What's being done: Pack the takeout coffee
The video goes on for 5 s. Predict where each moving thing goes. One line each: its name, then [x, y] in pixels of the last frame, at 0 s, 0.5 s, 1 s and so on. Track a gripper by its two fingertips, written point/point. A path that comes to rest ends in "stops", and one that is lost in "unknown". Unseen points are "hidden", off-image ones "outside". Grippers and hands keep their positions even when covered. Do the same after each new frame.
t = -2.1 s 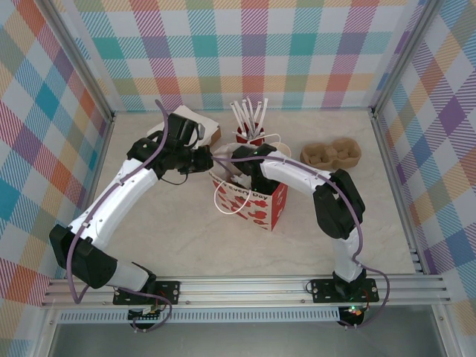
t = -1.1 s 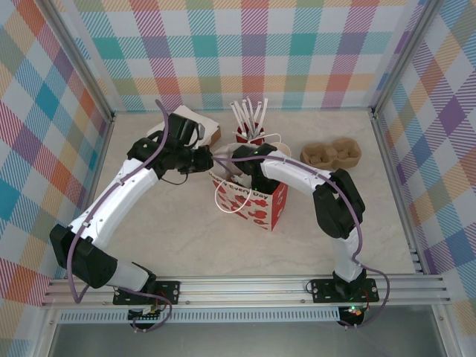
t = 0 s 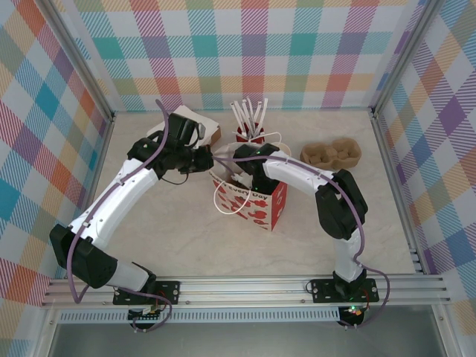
robot's left gripper: [209, 162]/[210, 162] [211, 162]/[212, 162] [212, 162]/[212, 162] [212, 162]/[212, 162] [212, 162]/[212, 162] [212, 162]/[212, 162] [212, 162]/[213, 162] [213, 162]/[213, 162] [213, 162]/[213, 162] [212, 162]/[215, 162] [202, 152]/[216, 150]
robot's right gripper: [253, 212]/[268, 195] [249, 211]/[266, 192] [248, 210]/[265, 192] [247, 207]/[264, 189] [245, 201]/[263, 183] [246, 194]/[265, 176] [246, 189]/[266, 170] [249, 189]/[270, 170] [252, 186]/[274, 168] [269, 161]/[294, 150] [290, 162]/[316, 156]

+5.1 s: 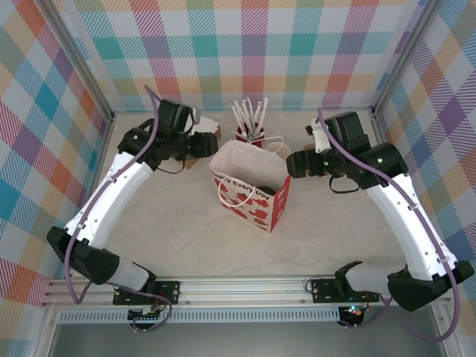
white wrapped straw: [260, 121] [260, 121] [260, 121] [260, 121] [260, 121] [260, 122] [262, 123] [267, 114] [271, 100] [267, 119] [260, 147]
robot's left gripper: [200, 148]/[214, 145] [199, 134]/[213, 130] [176, 145]/[198, 140] [154, 157]/[180, 151] [148, 160]/[174, 153] [148, 161]/[175, 154] [149, 161]/[176, 154] [149, 161]/[176, 154] [147, 162]/[173, 154] [147, 172]/[172, 162] [149, 177]/[174, 167]
robot's right gripper: [291, 163]/[317, 158] [298, 161]/[325, 157] [284, 133]/[303, 136] [271, 113]/[285, 117] [263, 104]/[274, 108] [262, 106]/[268, 108] [266, 105]/[267, 105] [275, 88]/[276, 88] [274, 73]/[276, 72] [282, 68]/[284, 68] [262, 124]/[264, 123]

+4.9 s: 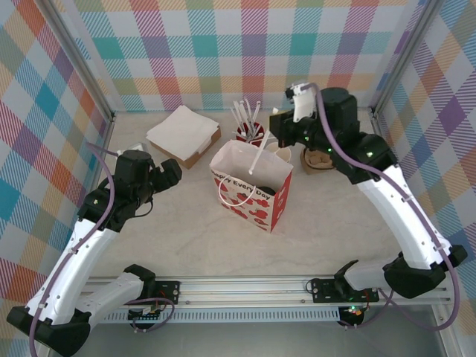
white wrapped straw: [263, 142] [252, 168] [260, 185] [266, 185] stops
white paper napkin: [182, 132] [182, 132] [182, 132] [182, 132] [182, 132] [182, 132] [182, 132] [182, 132] [182, 132] [183, 131] [179, 118]
robot's left gripper: [148, 177]/[173, 166] [149, 177]/[174, 166] [153, 177]/[178, 164] [145, 158]/[160, 144] [155, 144]/[166, 134] [155, 142]/[165, 134] [157, 144]/[166, 138] [159, 140]/[163, 136] [158, 137]/[163, 133] [163, 137]/[163, 137] [165, 103]/[165, 103]
robot's right gripper: [269, 118]/[270, 117] [243, 136]/[254, 131] [259, 126]/[279, 117] [276, 149]/[306, 138] [281, 157]/[312, 145] [278, 160]/[308, 147] stops

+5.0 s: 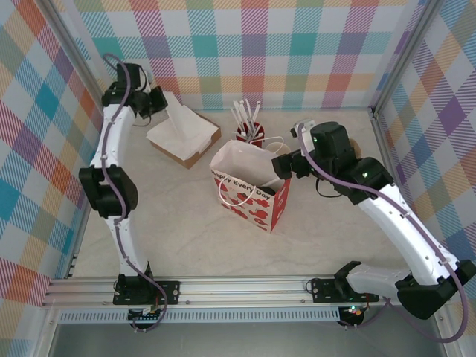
white paper napkin: [179, 118] [178, 97] [196, 138] [200, 147] [213, 150] [225, 152] [238, 154] [239, 161] [241, 173] stops
robot's left gripper: [165, 104]/[165, 104] [173, 78]/[173, 78] [188, 113]/[188, 114] [192, 120]/[192, 120] [192, 120]/[192, 120] [176, 116]/[186, 138] [160, 155]/[179, 170] stops
robot's right gripper: [277, 160]/[305, 147] [255, 152]/[275, 128] [220, 139]/[226, 102] [191, 151]/[188, 125] [197, 160]/[197, 160] [228, 139]/[228, 139] [245, 160]/[246, 159] [247, 168]/[247, 168] [249, 185]/[250, 185] [253, 195]/[254, 194] [252, 198]/[255, 191]

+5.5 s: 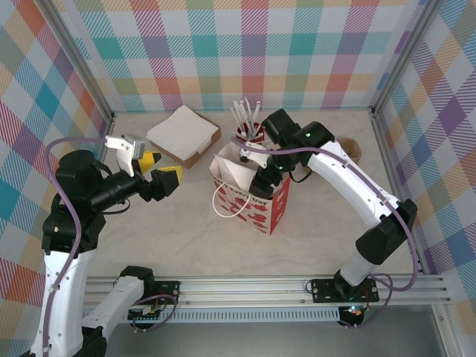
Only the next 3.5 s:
white paper napkin: [240, 176] [246, 177] [250, 182] stops
robot's left gripper: [162, 155]/[182, 167] [162, 154]/[182, 166] [164, 155]/[183, 167] [164, 153]/[183, 165] [153, 163]/[176, 163] [135, 188]/[162, 180] [144, 186]/[170, 183] [155, 182]/[179, 181]
robot's right gripper: [252, 191]/[259, 172] [244, 176]/[247, 169] [253, 183]/[253, 183] [251, 183]/[257, 171] [278, 157]/[299, 139] [321, 182]/[349, 183] [316, 178]/[341, 180] [315, 172]/[339, 172]

